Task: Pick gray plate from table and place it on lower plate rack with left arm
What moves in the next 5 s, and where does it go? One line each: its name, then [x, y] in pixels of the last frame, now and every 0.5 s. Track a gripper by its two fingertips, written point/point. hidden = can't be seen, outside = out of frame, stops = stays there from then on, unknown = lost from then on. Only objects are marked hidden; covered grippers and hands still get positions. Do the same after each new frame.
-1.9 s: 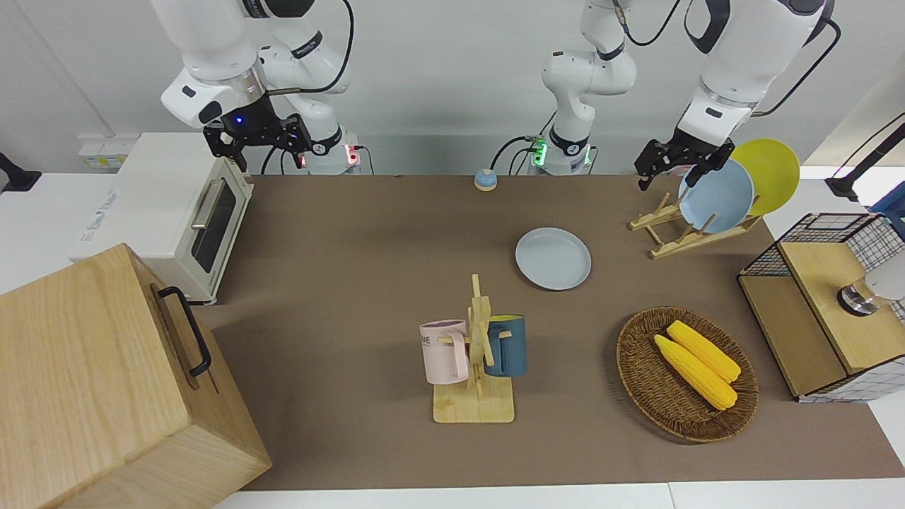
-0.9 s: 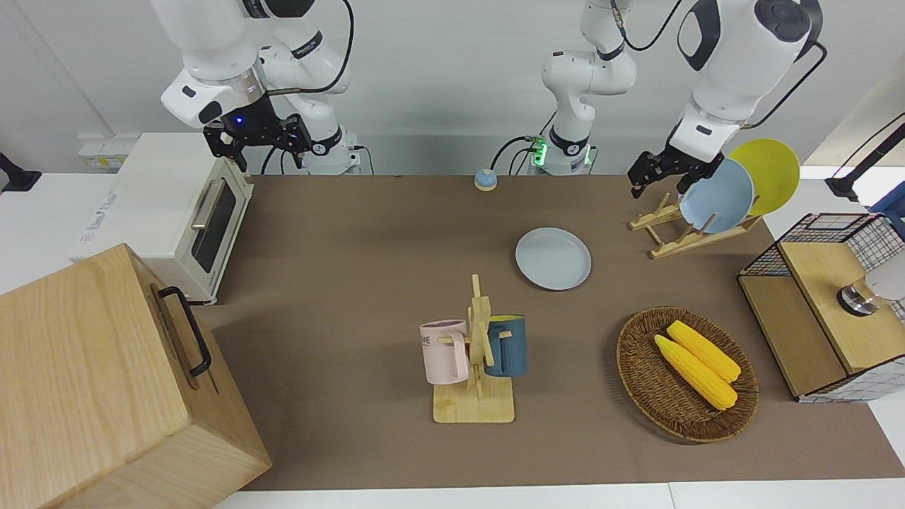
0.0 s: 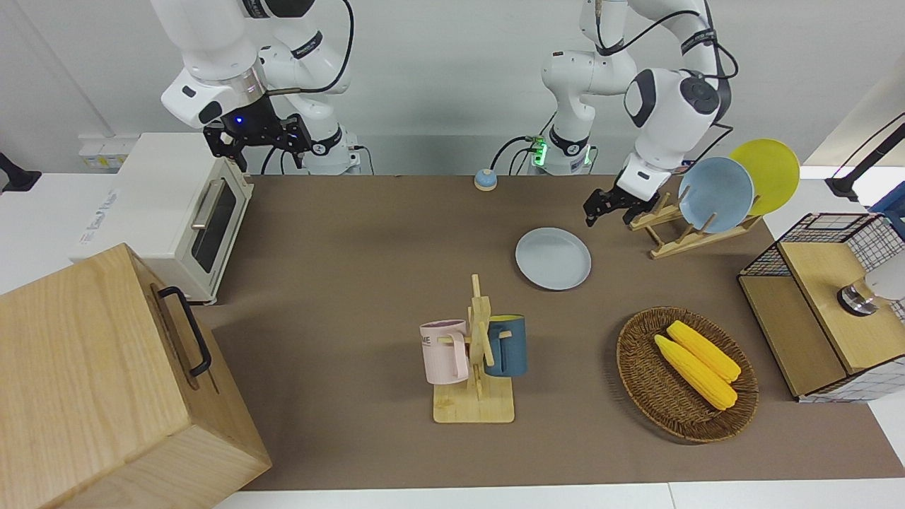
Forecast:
gray plate: [553, 259] [553, 259] [553, 259] [553, 259] [553, 259] [552, 258] [552, 258] [555, 249] [589, 218] [624, 197] [660, 182]
robot's left gripper: [582, 230]/[614, 227] [575, 237]/[606, 234] [569, 252]/[598, 248] [579, 254]/[586, 253] [581, 253]/[584, 253] [581, 253]/[584, 253] [584, 249]/[586, 249] [595, 232]/[597, 232] [623, 208]/[624, 208] [657, 183]/[659, 183] [697, 167]/[699, 166]

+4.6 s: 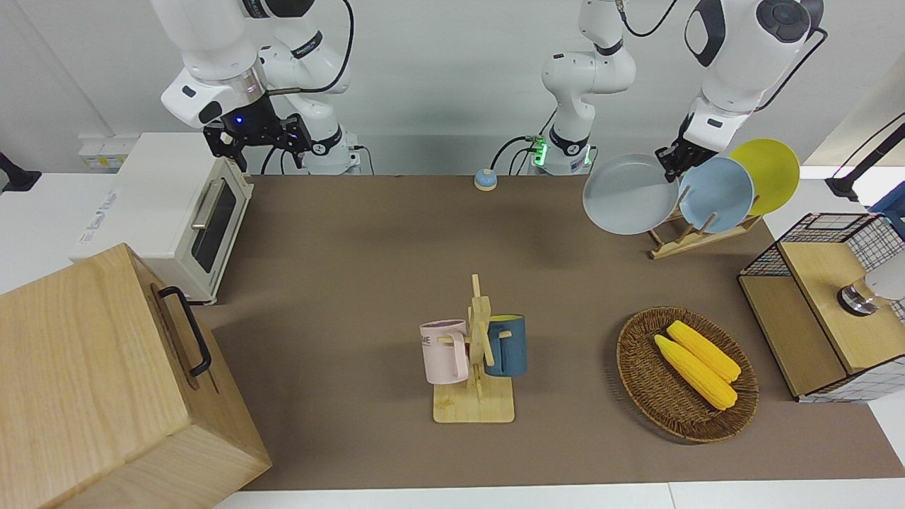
gray plate: [631, 194] [668, 179] [705, 165] [716, 164] [701, 176] [689, 192] [679, 205] [675, 209] stops
robot's left gripper: [665, 180]/[667, 179] [707, 163]/[709, 162] [744, 140]/[746, 139] [751, 140]/[753, 139] [735, 148]/[737, 147] [718, 167]/[720, 166] [709, 176]/[711, 175] [698, 183]/[700, 181] [685, 191]/[710, 175] [675, 191]/[716, 174] [648, 190]/[689, 178]

